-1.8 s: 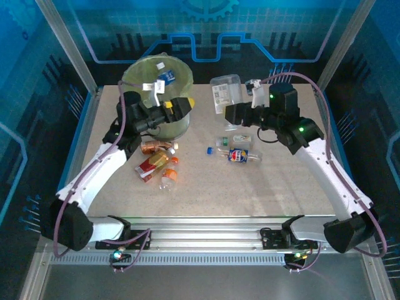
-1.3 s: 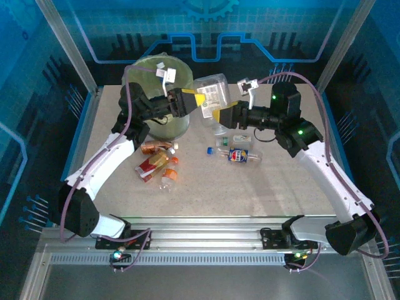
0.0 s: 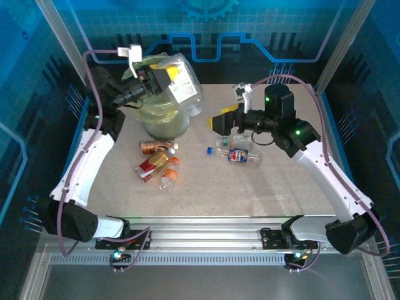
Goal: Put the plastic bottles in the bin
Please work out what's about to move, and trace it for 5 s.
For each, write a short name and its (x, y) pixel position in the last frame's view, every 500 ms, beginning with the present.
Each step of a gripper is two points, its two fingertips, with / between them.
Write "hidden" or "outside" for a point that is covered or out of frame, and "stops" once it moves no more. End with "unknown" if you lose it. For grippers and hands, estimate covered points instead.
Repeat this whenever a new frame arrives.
large clear bottle with white label: (181, 84) (153, 63) (144, 74) (141, 91) stops
robot's left gripper: (172, 66)/(176, 69) (131, 39)/(145, 40) (135, 64)/(148, 66) (133, 76)/(145, 79) (134, 79)/(151, 83) (131, 67)/(153, 72) (118, 75)/(146, 79) (142, 138)/(167, 140) (157, 169)/(180, 172) (154, 179)/(175, 181) (158, 181)/(178, 181)
robot's right gripper: (209, 120)/(221, 113) (221, 117)/(240, 113) (228, 118)/(250, 117) (228, 118)/(251, 118) (231, 120)/(254, 120) (236, 120)/(259, 122) (242, 121)/(265, 126) (246, 122)/(269, 127) (253, 124)/(277, 131) stops

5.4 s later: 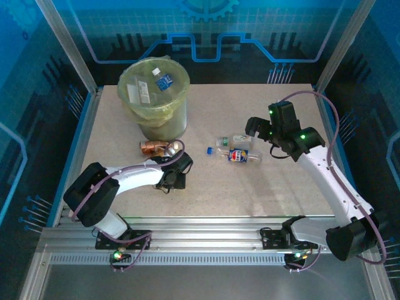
bottle with orange cap and label: (171, 174) hidden (205, 144) (184, 118) (164, 92) (149, 75) (150, 86) (149, 96) stops
robot's left gripper: (164, 182)/(179, 183) (173, 179)/(185, 180) (199, 151)/(210, 155) (177, 97)/(190, 100) (147, 77)/(159, 76) (146, 84)/(158, 83) (142, 93)/(158, 91) (138, 92)/(158, 89) (147, 81)/(171, 80) (192, 121)/(213, 129) (198, 135)/(219, 143)
robot's right gripper: (252, 126)/(275, 133) (253, 127)/(276, 134) (258, 128)/(281, 135) (260, 127)/(284, 136) (259, 128)/(283, 136) (258, 129)/(281, 137) (257, 129)/(281, 137) (257, 129)/(281, 137) (258, 129)/(279, 138) (253, 134)/(272, 144) (245, 131)/(263, 140)

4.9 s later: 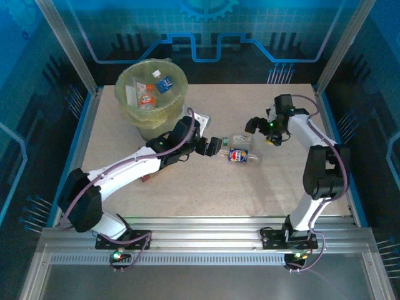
clear bottle with green neck band: (234, 142) (234, 142) (230, 140) (224, 138) (223, 138) (223, 138) (223, 137) (228, 106) (194, 90) (149, 78) (144, 78)
robot's left gripper: (197, 133)/(218, 141) (200, 139)/(220, 147) (209, 132)/(227, 142) (215, 130)/(229, 139) (219, 127)/(233, 136) (220, 130)/(233, 139) (220, 133)/(230, 139) (228, 103)/(237, 110) (201, 68)/(214, 75) (142, 69)/(156, 69) (132, 70)/(145, 68)
robot's right gripper: (247, 132)/(265, 141) (241, 135)/(258, 144) (229, 127)/(246, 136) (225, 119)/(239, 128) (249, 111)/(264, 123) (253, 112)/(269, 124) (256, 115)/(272, 127) (261, 116)/(279, 127) (263, 119)/(282, 129) stops

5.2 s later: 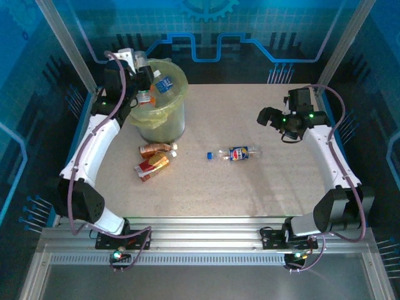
clear bottle with green neck band: (143, 78) (144, 81) (145, 83) stops
robot's left gripper: (133, 71)/(146, 69) (135, 76)/(147, 74) (137, 80)/(148, 77) (137, 82)/(149, 78) (136, 85)/(151, 80) (136, 85)/(154, 79) (135, 79)/(157, 73) (136, 82)/(157, 75) (137, 95)/(156, 89) (183, 132)/(203, 138) (200, 156)/(219, 160)
robot's right gripper: (262, 120)/(282, 129) (263, 121)/(283, 130) (263, 121)/(283, 130) (263, 122)/(283, 131) (264, 121)/(284, 131) (264, 121)/(284, 130) (264, 121)/(285, 131) (266, 120)/(286, 130) (266, 121)/(286, 131) (253, 129)/(272, 138) (242, 127)/(260, 135)

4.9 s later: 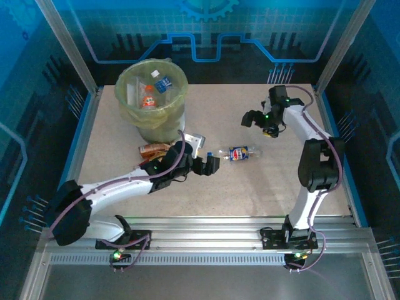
Pepsi bottle with blue cap: (235, 154) (235, 154) (234, 156) (232, 158) (232, 159) (231, 160) (230, 163) (230, 159) (226, 134) (203, 99) (173, 66)
robot's left gripper: (198, 153)/(217, 159) (207, 167)/(225, 167) (213, 165)/(229, 163) (212, 158)/(229, 153) (212, 151)/(230, 145) (214, 153)/(232, 149) (216, 154)/(228, 152) (219, 148)/(231, 148) (221, 112)/(234, 116) (190, 76)/(205, 81) (150, 43)/(167, 43)
robot's right gripper: (244, 126)/(262, 133) (240, 134)/(257, 141) (237, 149)/(254, 156) (236, 154)/(250, 162) (240, 152)/(256, 160) (243, 150)/(262, 159) (247, 146)/(267, 155) (253, 141)/(273, 151) (260, 138)/(281, 147) (267, 132)/(288, 142) (264, 132)/(285, 141)

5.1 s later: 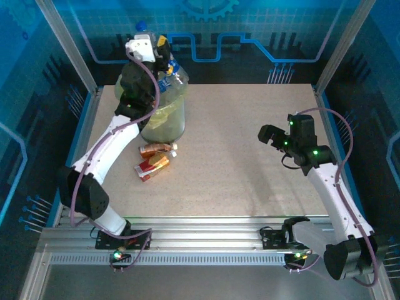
Pepsi bottle with blue cap: (164, 58) (157, 60) (149, 62) (151, 71) (153, 79) (153, 85) stops
robot's left gripper: (143, 38)/(160, 37) (128, 41)/(143, 36) (125, 54)/(138, 46) (131, 65)/(143, 57) (136, 76)/(159, 64) (116, 67)/(141, 53) (114, 77)/(140, 70) (137, 142)/(161, 143) (132, 157)/(154, 153) (136, 160)/(157, 155) (141, 163)/(162, 158)

